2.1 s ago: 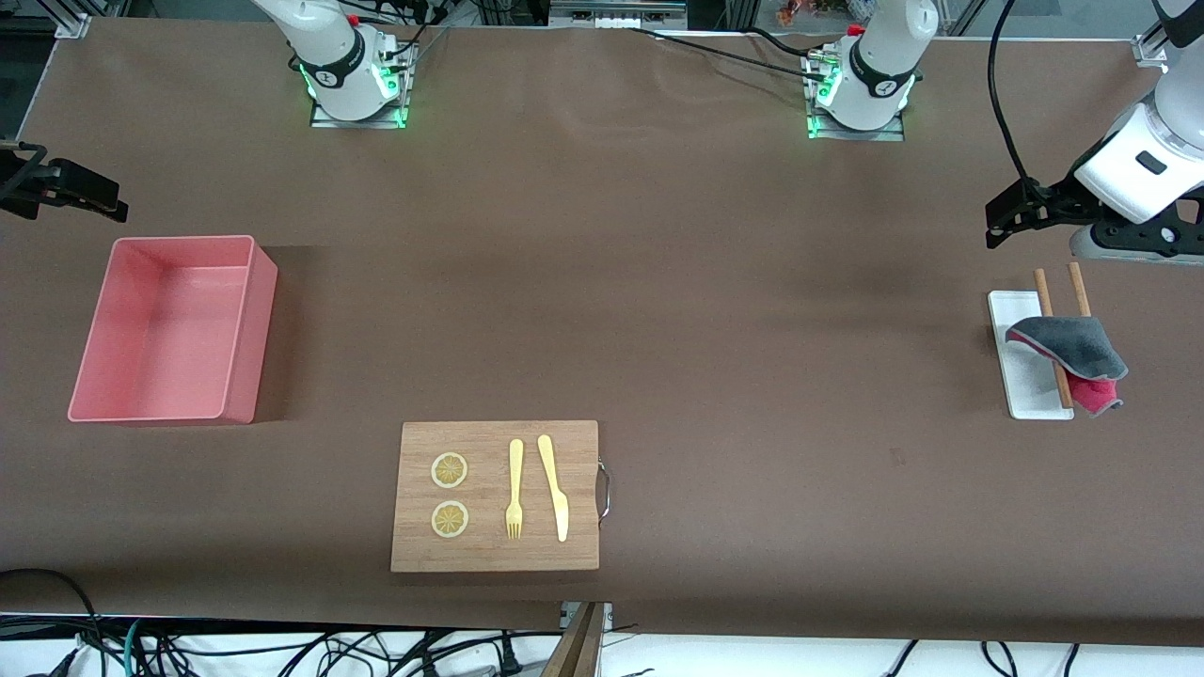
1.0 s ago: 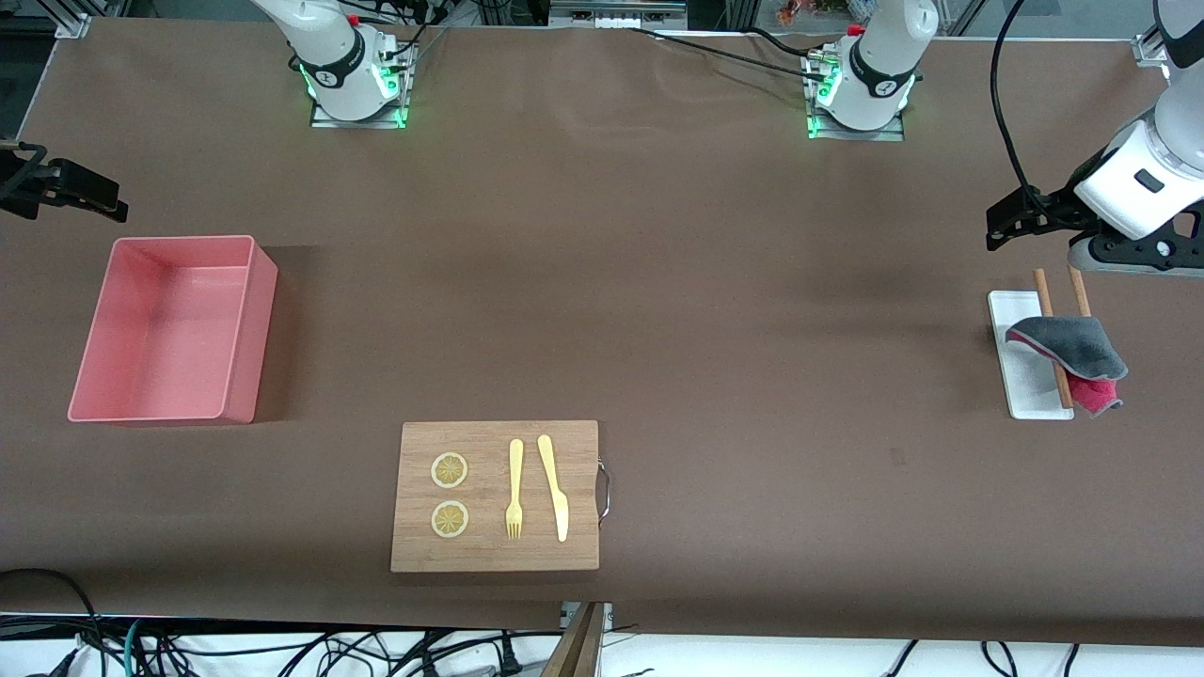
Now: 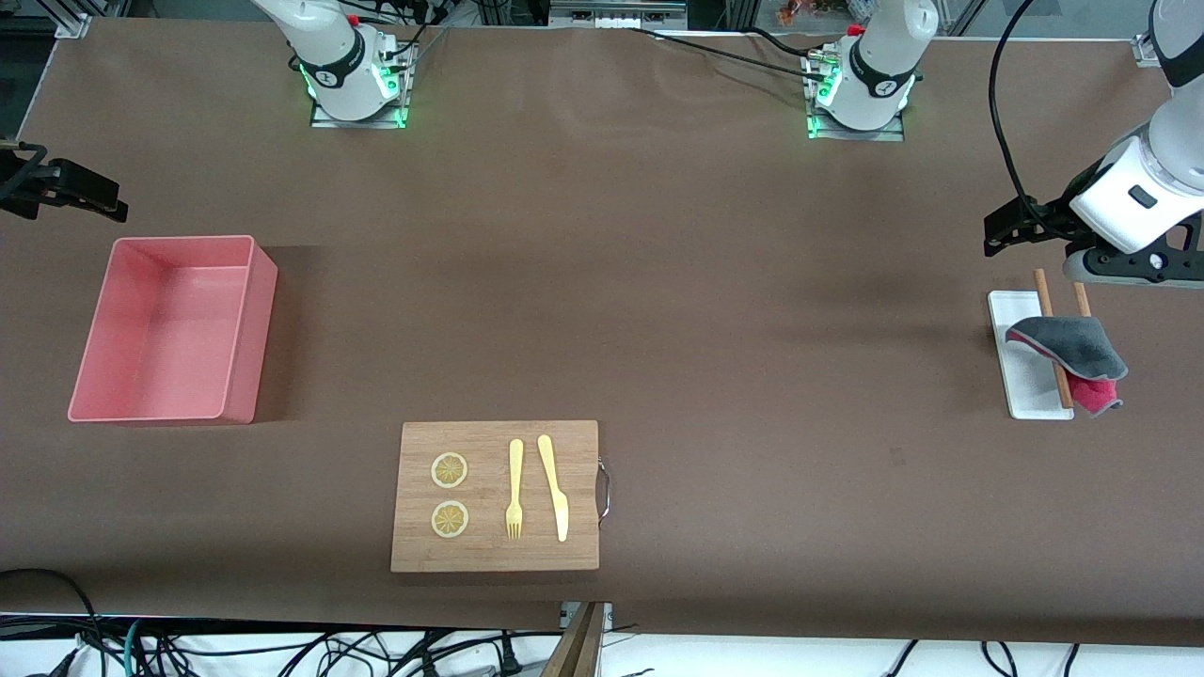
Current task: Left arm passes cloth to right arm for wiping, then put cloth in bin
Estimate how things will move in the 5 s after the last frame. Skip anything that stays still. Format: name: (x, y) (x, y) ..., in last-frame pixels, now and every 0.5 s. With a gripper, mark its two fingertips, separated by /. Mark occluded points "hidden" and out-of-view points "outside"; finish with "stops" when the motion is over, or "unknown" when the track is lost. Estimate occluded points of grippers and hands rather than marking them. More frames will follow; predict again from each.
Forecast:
grey and pink cloth: (1074, 354) (1074, 354) (1074, 354) (1074, 354) (1074, 354) (1074, 354) (1074, 354) (1077, 357) (1077, 367) (1003, 366) (884, 354)
robot's left gripper: (989, 249)/(1064, 253) (1019, 255)/(1099, 264) (1076, 263)/(1151, 300) (1122, 322)/(1174, 374) (1093, 343)/(1126, 395) (1093, 345)/(1122, 395) (1090, 359)/(1102, 383) (1098, 377)/(1099, 378) (1106, 347)/(1108, 349) (1043, 314)/(1043, 315) (909, 298)/(910, 299)
robot's right gripper: (39, 211)/(121, 214) (38, 211)/(121, 214) (38, 211)/(120, 214) (38, 211)/(120, 214) (38, 211)/(120, 214) (38, 211)/(120, 214) (37, 211)/(119, 214) (39, 213)/(121, 216) (42, 215)/(123, 218) (66, 229)/(143, 231) (132, 258)/(203, 257)

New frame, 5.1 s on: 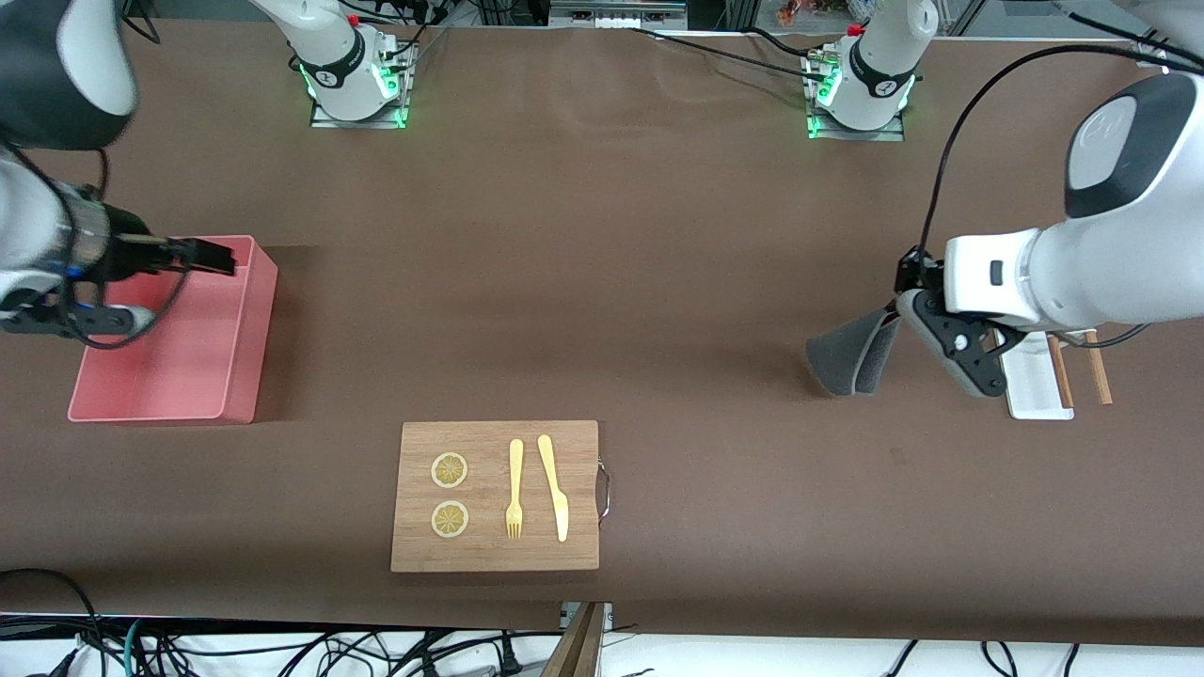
grey and pink cloth: (858, 352) (733, 351) (635, 331) (613, 308) (570, 314) (591, 311) (591, 312) (587, 315) (585, 310) stops
robot's left gripper: (889, 307)/(890, 308) (745, 312)/(745, 314) (660, 281)/(660, 283) (590, 250)/(590, 252) (583, 255)/(583, 256) stops
robot's right gripper: (167, 268)/(236, 271) (295, 306)/(354, 321) (371, 325)/(427, 343) (438, 336)/(491, 357) (461, 335)/(511, 358) (485, 350)/(527, 378) (512, 353)/(546, 386) (531, 337)/(564, 371) (546, 328)/(577, 362) (552, 289)/(583, 320) (567, 277)/(584, 294)

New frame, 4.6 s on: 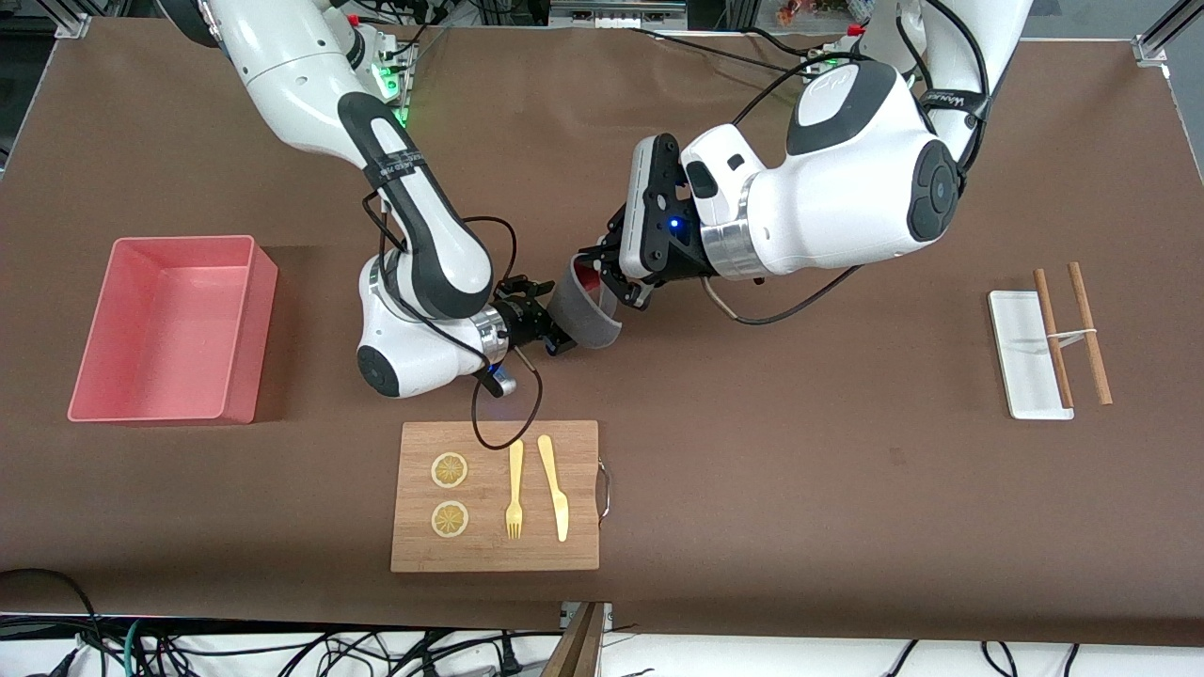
grey and pink cloth: (585, 305) (583, 301) (558, 309) (534, 317) (528, 323) (529, 318) (473, 313) (396, 320) (365, 329) (376, 335) (429, 342)
robot's left gripper: (584, 258)/(584, 259) (584, 258)/(584, 259) (584, 258)/(584, 259) (589, 243)/(584, 278) (618, 199)/(616, 278) (764, 195)/(777, 275) (905, 230)/(944, 299) (985, 242)/(1051, 296) (977, 235)/(1060, 239) (1016, 228)/(1096, 229) (1007, 234)/(1087, 237)
robot's right gripper: (552, 286)/(584, 318) (569, 278)/(582, 291) (571, 284)/(572, 284) (549, 295)/(549, 296) (513, 304)/(514, 305) (475, 286)/(476, 286) (402, 307)/(403, 307) (322, 323)/(323, 324) (269, 333)/(270, 333) (338, 350)/(339, 351) (403, 353)/(404, 354)

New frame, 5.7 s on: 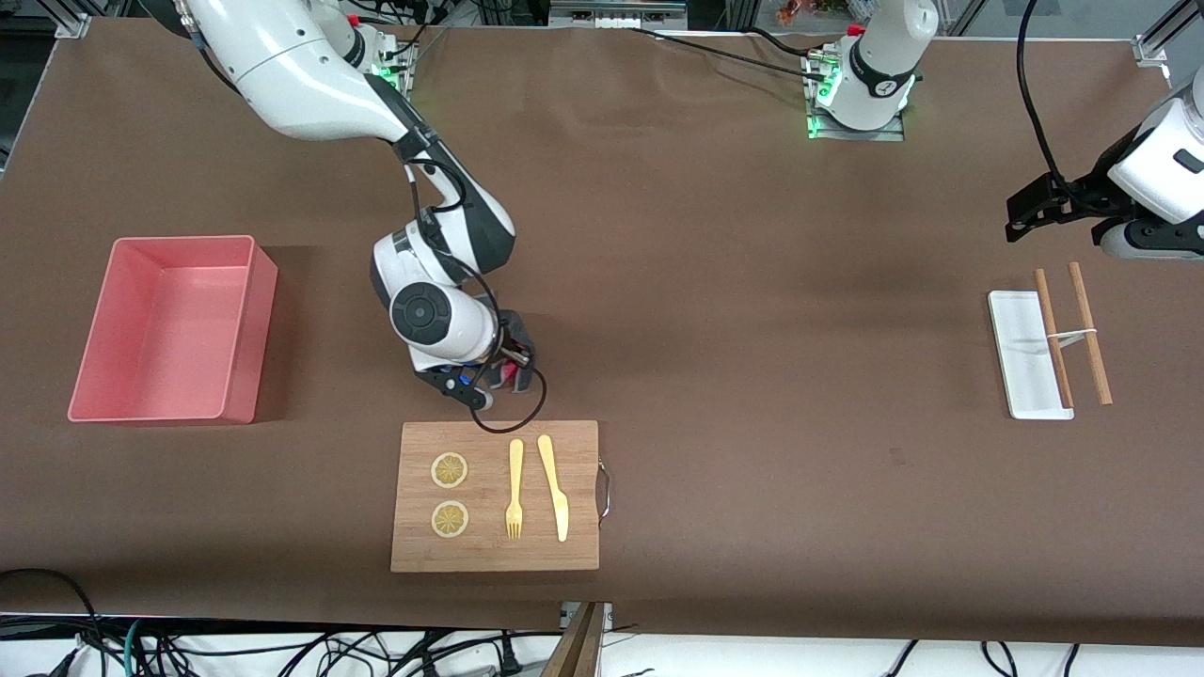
grey and pink cloth: (508, 352) (521, 342) (533, 333) (510, 331) (464, 334) (418, 336) (325, 321) (230, 305) (196, 301) (187, 301) (186, 302)
robot's right gripper: (507, 351)/(507, 351) (553, 355)/(553, 356) (541, 339)/(542, 339) (484, 339)/(485, 339) (420, 345)/(420, 345) (347, 354)/(348, 354) (307, 365)/(308, 365) (201, 319)/(202, 319) (69, 279)/(70, 279) (109, 284)/(110, 284) (150, 306)/(151, 306)

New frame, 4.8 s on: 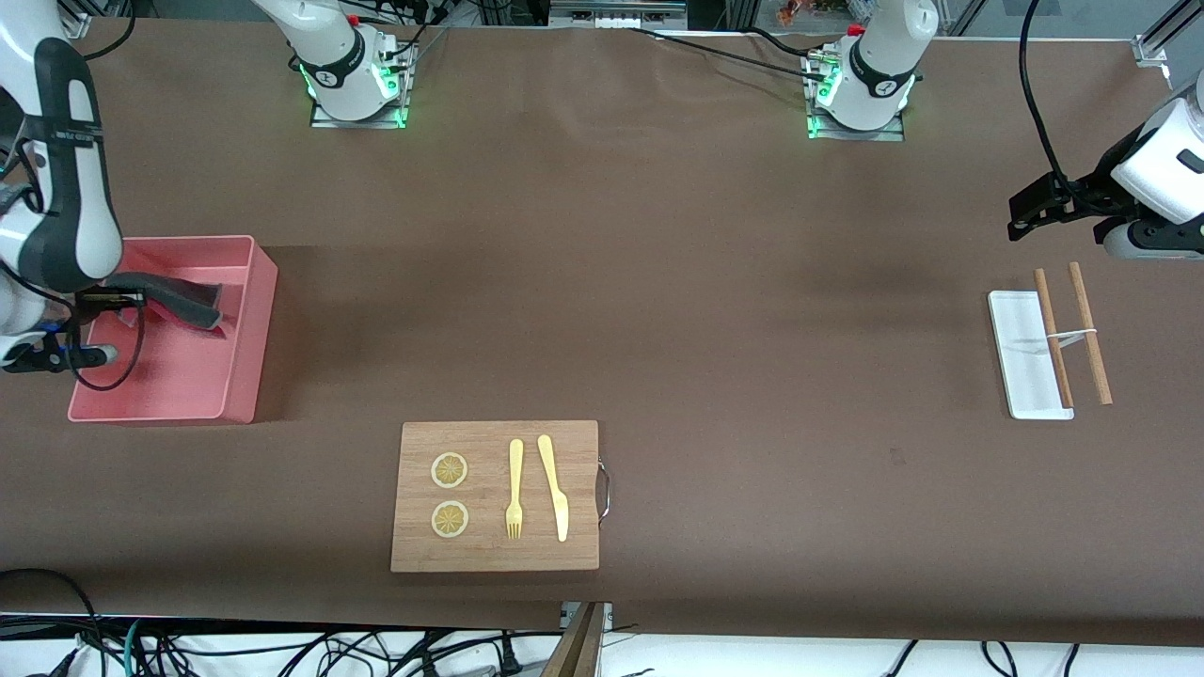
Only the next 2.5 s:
robot's right gripper: (137, 300)/(138, 300) (170, 311)/(171, 311) (143, 326)/(175, 324) (81, 310)/(146, 304) (83, 254)/(157, 237) (83, 211)/(159, 202)

